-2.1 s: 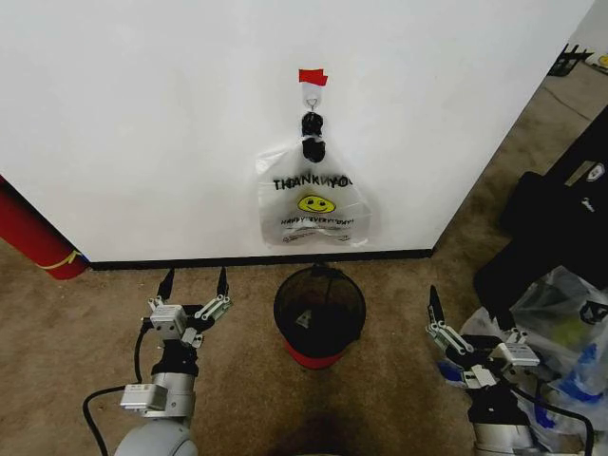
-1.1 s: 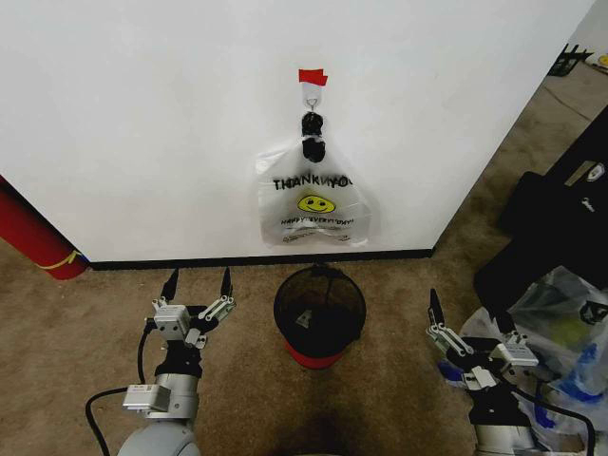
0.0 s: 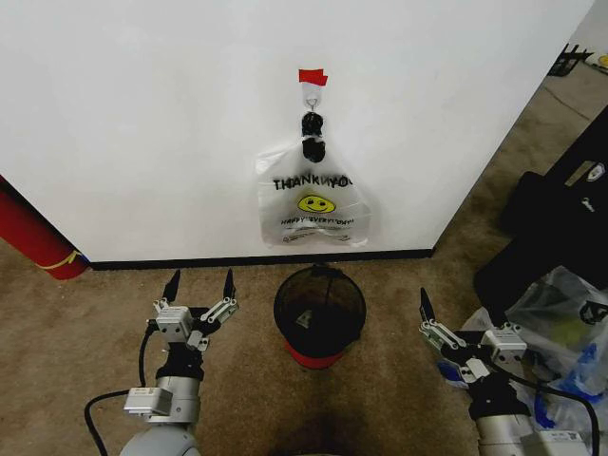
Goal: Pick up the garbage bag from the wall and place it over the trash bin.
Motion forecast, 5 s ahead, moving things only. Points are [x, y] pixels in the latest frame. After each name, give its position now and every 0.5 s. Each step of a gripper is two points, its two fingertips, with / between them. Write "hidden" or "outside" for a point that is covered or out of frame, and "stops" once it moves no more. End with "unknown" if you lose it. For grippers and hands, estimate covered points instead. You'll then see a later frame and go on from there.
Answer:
robot's left gripper: [180, 272]/[228, 271] [181, 274]/[229, 273] [182, 275]/[230, 273] [183, 275]/[230, 273] [176, 275]/[224, 273] [149, 279]/[200, 274] [134, 281]/[186, 274] [130, 279]/[184, 272] [113, 275]/[169, 266] [118, 275]/[174, 267] [137, 278]/[190, 271]
robot's right gripper: [479, 293]/[427, 292] [483, 293]/[429, 291] [484, 293]/[430, 291] [484, 292]/[430, 290] [426, 245]/[392, 247] [360, 190]/[336, 186] [324, 158]/[300, 149] [318, 152]/[300, 143] [313, 143]/[308, 140] [316, 151]/[315, 150] [331, 199]/[331, 199]

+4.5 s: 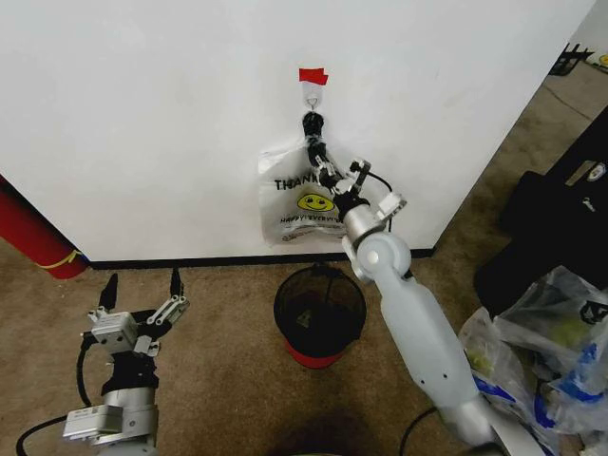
clear plastic bag with blue handles: [313, 194] [318, 202] [325, 205] [335, 202] [342, 208] [343, 216] [343, 219] [341, 216] [341, 212] [342, 208] [329, 215]
robot's left gripper: [118, 275]/[174, 267] [137, 278]/[190, 271] [156, 281]/[207, 275] [164, 281]/[213, 276] [170, 279]/[219, 275] [174, 279]/[222, 274] [174, 280]/[221, 275] [181, 282]/[228, 278] [190, 278]/[237, 276] [196, 276]/[242, 275] [197, 277]/[243, 274]
robot's right gripper: [316, 151]/[315, 150] [331, 199]/[331, 199] [352, 225]/[352, 225] [368, 254]/[367, 254] [373, 282]/[373, 282] [381, 302]/[380, 302] [376, 315]/[376, 315] [378, 297]/[378, 297] [385, 254]/[385, 254] [393, 268]/[392, 268] [421, 287]/[400, 297]

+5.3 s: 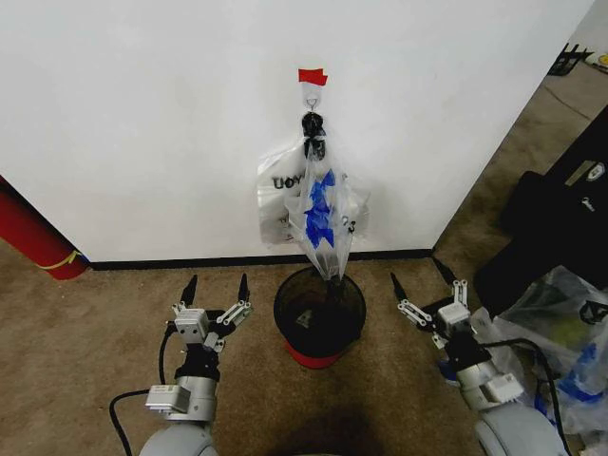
clear plastic bag with blue handles: [327, 217] [327, 217] [327, 217] [327, 217] [328, 216] [327, 217] [333, 216] [338, 215] [341, 215] stops
robot's left gripper: [197, 277]/[242, 275] [191, 280]/[236, 277] [188, 280]/[233, 276] [188, 279]/[233, 275] [188, 278]/[232, 274] [200, 268]/[246, 267] [276, 230]/[320, 243] [286, 204]/[326, 224] [310, 206]/[341, 223] [317, 215]/[324, 219] [317, 208]/[317, 208]
robot's right gripper: [431, 262]/[395, 277] [375, 221]/[339, 249] [345, 214]/[314, 239] [329, 212]/[314, 224] [327, 217]/[327, 217] [364, 210]/[363, 210] [379, 223]/[378, 223] [382, 224]/[382, 224] [386, 225]/[386, 225] [393, 223]/[393, 223] [397, 221]/[397, 221]

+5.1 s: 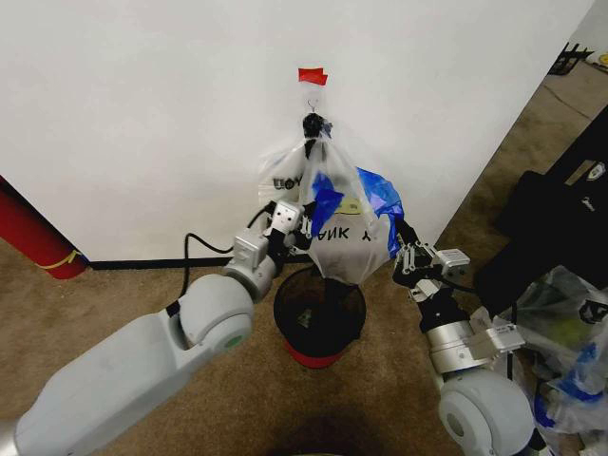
clear plastic bag with blue handles: [347, 214] [350, 213] [345, 223] [339, 232] [334, 242] [340, 246] [328, 270] [334, 276] [337, 268] [335, 274] [333, 280]
robot's left gripper: [312, 201]/[313, 201] [304, 198]/[304, 198] [285, 229]/[286, 229] [276, 236]/[276, 236] [267, 190]/[267, 190] [279, 203]/[279, 203] [279, 239]/[279, 239] [281, 246]/[281, 246] [279, 215]/[279, 215] [258, 216]/[258, 216] [260, 233]/[260, 233]
robot's right gripper: [399, 221]/[399, 221] [407, 223]/[406, 223] [404, 247]/[404, 247] [410, 253]/[410, 253] [425, 244]/[424, 244] [422, 237]/[422, 237] [394, 244]/[394, 244] [403, 254]/[403, 254] [406, 219]/[405, 219] [379, 215]/[379, 215] [374, 238]/[374, 238]

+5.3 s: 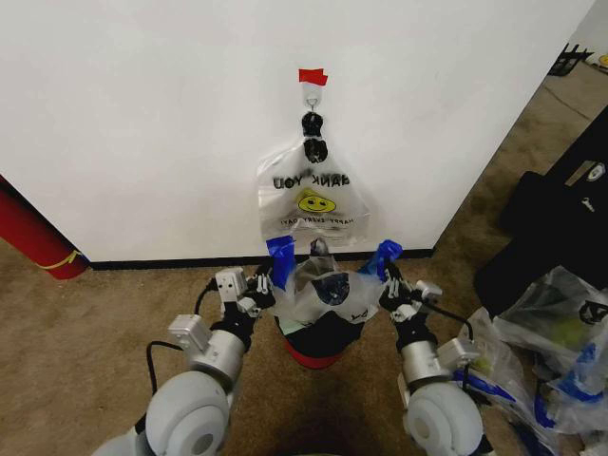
clear plastic bag with blue handles: [332, 284] [333, 293] [334, 301] [332, 306] [330, 311] [328, 317] stops
robot's left gripper: [272, 261]/[273, 261] [277, 282]/[277, 282] [280, 291]/[280, 291] [274, 303]/[274, 303] [267, 312]/[267, 312] [265, 331]/[265, 331] [260, 343]/[261, 343] [265, 339]/[265, 339] [265, 342]/[266, 342] [257, 342]/[279, 346] [234, 333]/[275, 337]
robot's right gripper: [387, 263]/[387, 263] [397, 280]/[397, 280] [385, 294]/[385, 294] [385, 314]/[385, 314] [393, 319]/[393, 319] [388, 326]/[388, 326] [384, 324]/[384, 324] [380, 319]/[380, 319] [381, 320]/[381, 320] [400, 318]/[389, 317] [422, 320]/[390, 321]

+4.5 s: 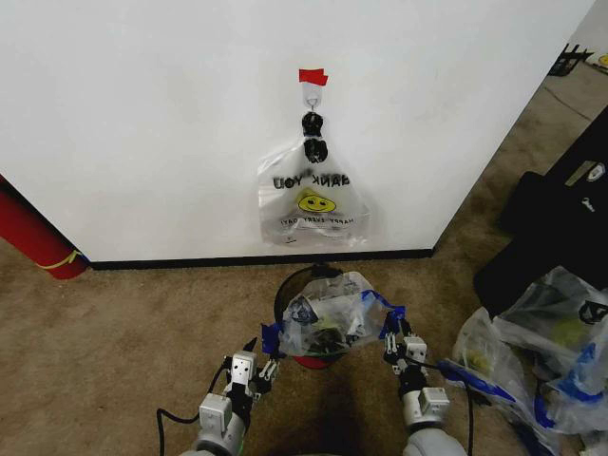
clear plastic bag with blue handles: [331, 316] [330, 316] [330, 316] [330, 316] [330, 316] [330, 316] [330, 316] [330, 312] [327, 305] [316, 304] [312, 314]
black mesh trash bin with red base: [319, 315] [319, 315] [319, 315] [319, 315] [319, 315] [319, 315] [319, 315] [320, 312] [316, 306] [304, 307] [301, 313]
robot's left gripper: [257, 342]/[279, 346] [234, 333]/[275, 337] [232, 286]/[273, 289] [266, 259]/[301, 272] [277, 246]/[305, 257] [279, 261]/[302, 269] [290, 275]/[302, 280] [296, 280]/[297, 280] [286, 271]/[287, 272] [267, 290]/[268, 289] [258, 303]/[259, 303]
robot's right gripper: [400, 318]/[389, 317] [422, 320]/[390, 321] [446, 296]/[400, 298] [479, 294]/[423, 294] [504, 307]/[442, 306] [499, 299]/[440, 297] [498, 304]/[439, 301] [500, 303]/[440, 299] [500, 302]/[442, 296] [495, 298]/[439, 292] [492, 299]/[435, 294]

